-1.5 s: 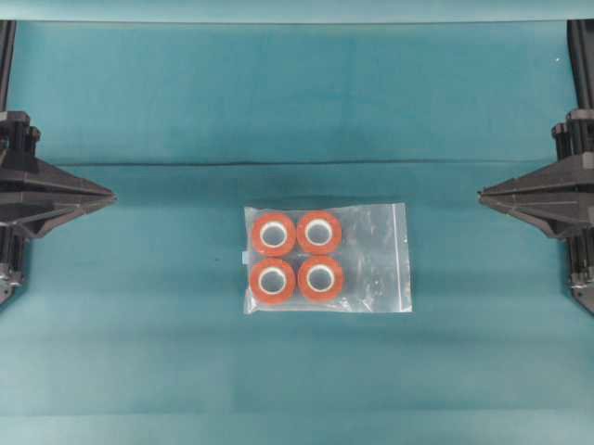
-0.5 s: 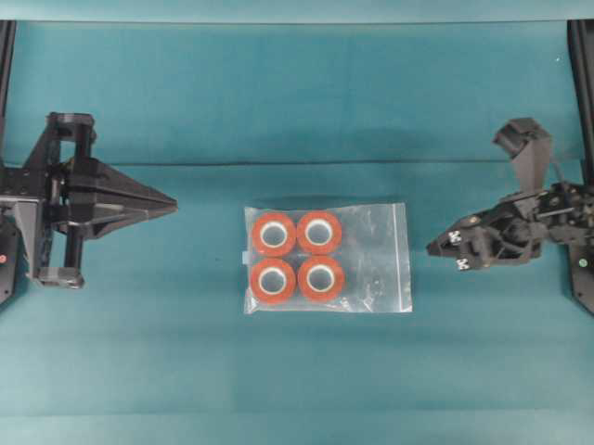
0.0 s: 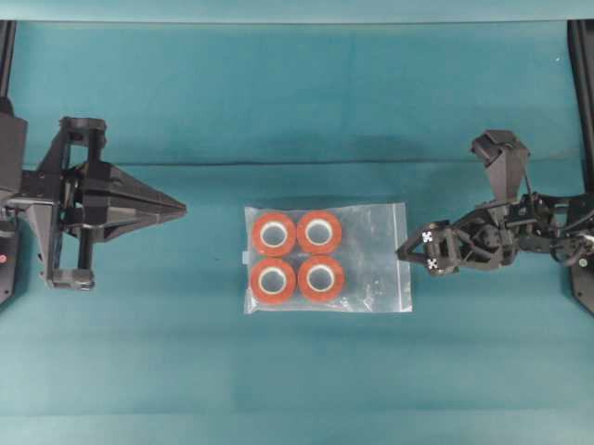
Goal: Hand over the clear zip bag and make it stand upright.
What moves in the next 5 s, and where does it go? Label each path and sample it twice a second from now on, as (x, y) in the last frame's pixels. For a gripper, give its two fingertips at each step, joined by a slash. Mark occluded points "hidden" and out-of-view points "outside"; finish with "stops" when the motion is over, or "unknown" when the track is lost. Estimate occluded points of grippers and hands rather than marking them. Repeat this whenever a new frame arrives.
clear zip bag with orange tape rolls: (328, 259) (326, 259) (325, 259) (323, 259) (318, 258) (321, 249) (316, 253) (316, 244) (320, 229) (318, 228) (315, 229)
robot's left gripper: (187, 208)/(187, 208) (187, 199)/(187, 199) (187, 201)/(187, 201) (187, 200)/(187, 200) (186, 200)/(186, 200) (189, 203)/(189, 203) (186, 193)/(186, 195) (183, 163)/(185, 225) (170, 169)/(171, 229) stops
robot's right gripper: (395, 252)/(430, 245) (381, 247)/(416, 246) (351, 252)/(387, 251) (373, 256)/(385, 255) (367, 253)/(370, 253) (356, 225)/(359, 223) (321, 232)/(323, 228) (318, 232)/(319, 228) (320, 211)/(319, 207) (317, 210)/(316, 205) (313, 213)/(312, 208)

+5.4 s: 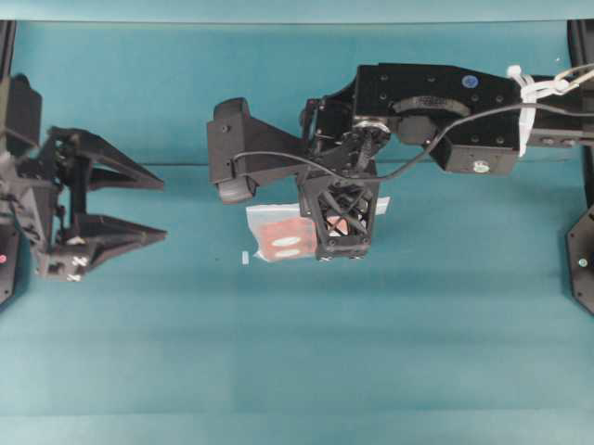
robot's left gripper: (168, 177)/(170, 235) (204, 209)/(206, 266) (250, 209)/(258, 261) (277, 213)/(286, 264) (292, 217)/(301, 267) (306, 215)/(316, 263) (311, 237)/(312, 251) (312, 239)/(314, 254) (311, 240)/(313, 255) stops
robot's right gripper: (312, 213)/(312, 208) (307, 214)/(306, 210) (307, 215)/(306, 210) (307, 215)/(307, 211) (304, 212)/(304, 207) (312, 215)/(311, 211) (312, 215)/(312, 210) (313, 213)/(313, 208) (311, 253)/(314, 188) (343, 224)/(350, 152) (394, 236)/(398, 163)

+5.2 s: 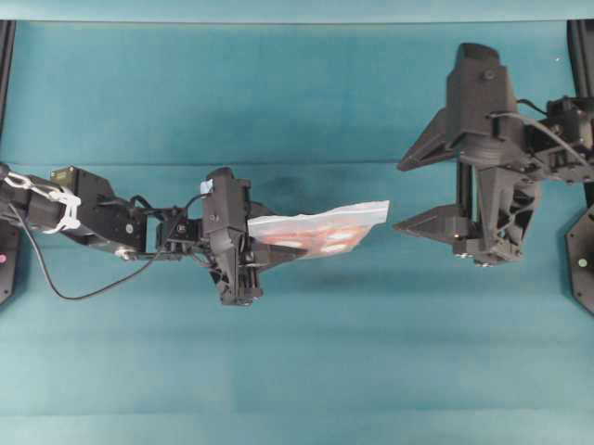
robot's right gripper: (399, 234)/(402, 161) (397, 234)/(400, 161) (399, 238)/(401, 164) (401, 242)/(402, 169) (402, 244)/(403, 171) (403, 245)/(404, 172) (404, 246)/(406, 174) (404, 244)/(407, 172) (402, 239)/(406, 168) stops

